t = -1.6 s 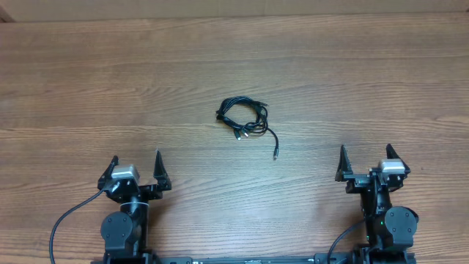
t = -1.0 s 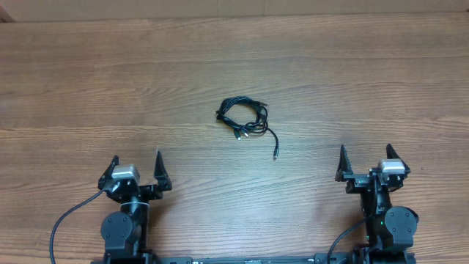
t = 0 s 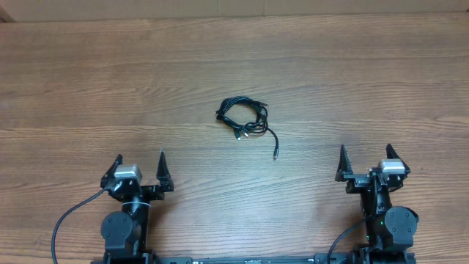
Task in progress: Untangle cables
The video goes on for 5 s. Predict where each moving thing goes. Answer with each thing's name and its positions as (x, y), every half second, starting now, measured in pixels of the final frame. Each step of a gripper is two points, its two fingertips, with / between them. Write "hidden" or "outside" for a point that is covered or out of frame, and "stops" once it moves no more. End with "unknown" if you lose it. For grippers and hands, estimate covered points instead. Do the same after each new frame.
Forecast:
robot's left gripper: (123, 156)/(162, 153) (89, 138)/(139, 135) (94, 47)/(143, 42) (195, 72)/(221, 83) (207, 77)/(232, 95) (200, 72)/(229, 87) (196, 72)/(226, 86) (203, 70)/(233, 82) (252, 16)/(253, 23) (251, 13)/(255, 14) (263, 6)/(262, 14)
robot's right gripper: (344, 147)/(385, 145) (344, 147)/(385, 145) (344, 147)/(385, 145) (344, 147)/(385, 145) (344, 147)/(385, 145) (320, 158)/(354, 144) (365, 140)/(413, 131) (335, 82)/(373, 86) (311, 38)/(312, 26) (319, 36)/(310, 24) (319, 35)/(310, 25)

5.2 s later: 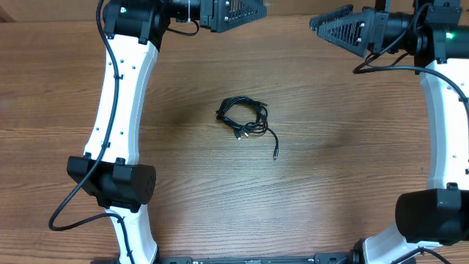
black cable bundle: (245, 118) (245, 118) (245, 118) (245, 118) (245, 118) (244, 118) (236, 119) (237, 107) (263, 83) (285, 71) (302, 59)
robot's left gripper: (261, 3)/(265, 9) (192, 8)/(233, 10) (176, 44)/(216, 50) (171, 62)/(210, 65) (172, 63)/(210, 66) (170, 70)/(208, 73) (170, 70)/(208, 74) (166, 70)/(204, 74) (196, 75)/(231, 77) (255, 66)/(273, 63) (263, 60)/(282, 56)
robot's right gripper: (319, 35)/(311, 24) (322, 38)/(356, 38) (321, 50)/(354, 51) (305, 77)/(336, 82) (260, 99)/(285, 110) (247, 113)/(261, 123) (246, 127)/(246, 127) (250, 104)/(250, 104) (264, 91)/(264, 91) (307, 63)/(307, 63) (303, 52)/(303, 52)

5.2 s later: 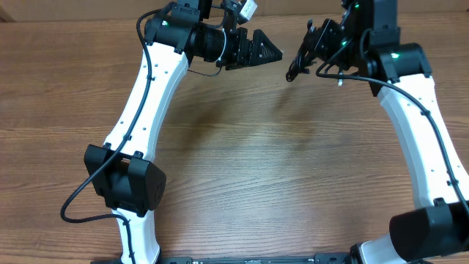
black cable bundle: (309, 54) (306, 53) (306, 53) (306, 54) (306, 56) (306, 56) (306, 57) (309, 56) (309, 51) (314, 56) (320, 60)
robot's left gripper: (261, 59)/(281, 55) (277, 56)/(294, 55) (278, 57)/(296, 57) (287, 54)/(303, 54) (297, 55)/(313, 56) (304, 55)/(304, 55) (306, 58)/(308, 59) (305, 59)/(305, 59) (281, 59)/(281, 59) (241, 41)/(241, 41) (283, 51)/(294, 52)
robot's right gripper: (307, 40)/(307, 40) (309, 37)/(309, 37) (309, 38)/(309, 38) (309, 40)/(309, 40) (308, 41)/(308, 41) (308, 43)/(308, 43) (309, 43)/(309, 43) (309, 43)/(309, 43) (315, 42)/(315, 42) (327, 42)/(327, 42) (326, 44)/(326, 44)

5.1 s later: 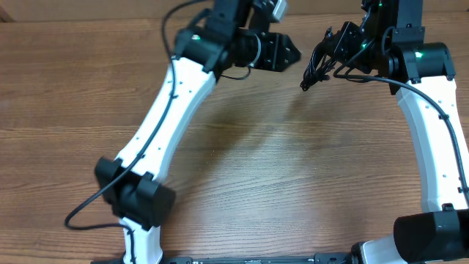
black cable bundle: (321, 61) (321, 62) (320, 63) (320, 64) (320, 66) (309, 54) (251, 74) (231, 92) (247, 100) (270, 109) (272, 111)
robot's left gripper: (284, 56)/(300, 57) (294, 58)/(311, 59) (299, 55)/(314, 55) (310, 58)/(323, 58) (316, 58)/(316, 58) (264, 48)/(264, 47) (255, 47)/(255, 47) (255, 47)/(255, 47) (253, 40)/(260, 39) (238, 47)/(271, 40) (221, 53)/(257, 50)
robot's right gripper: (326, 44)/(326, 44) (326, 45)/(326, 45) (326, 46)/(326, 46) (326, 49)/(326, 49) (326, 51)/(326, 51) (339, 49)/(339, 49) (333, 43)/(348, 52) (327, 43)/(355, 59) (319, 54)/(348, 68) (314, 65)/(344, 76) (282, 101)/(309, 103)

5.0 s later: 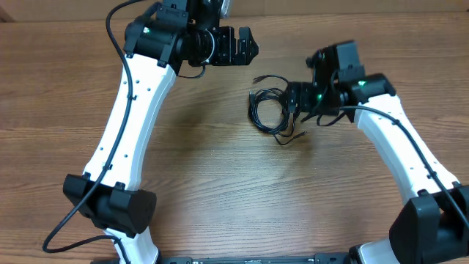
black cable bundle: (272, 111) (272, 111) (272, 111) (267, 112) (265, 111) (286, 114) (289, 105) (294, 88) (297, 83) (276, 78) (235, 73)
robot's left gripper: (220, 53)/(256, 50) (214, 56)/(252, 54) (214, 60)/(251, 59) (211, 61)/(249, 62) (210, 62)/(247, 64) (226, 56)/(259, 65) (251, 80)/(273, 89) (270, 68)/(284, 78) (291, 68)/(302, 73) (301, 84)/(301, 84) (228, 83)/(229, 83)
robot's right gripper: (282, 103)/(309, 106) (265, 112)/(289, 106) (273, 128)/(287, 122) (280, 126)/(281, 125) (278, 121)/(279, 121) (282, 93)/(282, 93) (289, 69)/(289, 69) (297, 57)/(297, 57) (297, 54)/(297, 54) (307, 63)/(307, 63) (304, 72)/(336, 62)

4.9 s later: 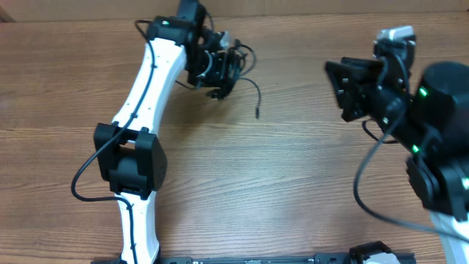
black cable bundle: (234, 73) (242, 75) (243, 78) (244, 79) (245, 80) (245, 84) (244, 87) (247, 103) (246, 112) stops
robot's left gripper: (229, 83)/(229, 83) (236, 86)/(236, 86) (239, 88)/(240, 88) (239, 89)/(239, 89) (238, 90)/(239, 90) (234, 91)/(234, 91) (222, 95)/(222, 95) (202, 93)/(232, 93) (201, 78)/(239, 78) (197, 68)/(238, 68) (198, 70)/(238, 70)
robot's right gripper: (320, 68)/(339, 62) (261, 91)/(281, 72) (254, 66)/(276, 44) (244, 71)/(258, 55) (254, 59)/(254, 59) (306, 54)/(306, 54) (297, 62)/(297, 62) (299, 64)/(300, 63) (292, 74)/(298, 72) (266, 100)/(272, 104) (245, 110)/(255, 126)

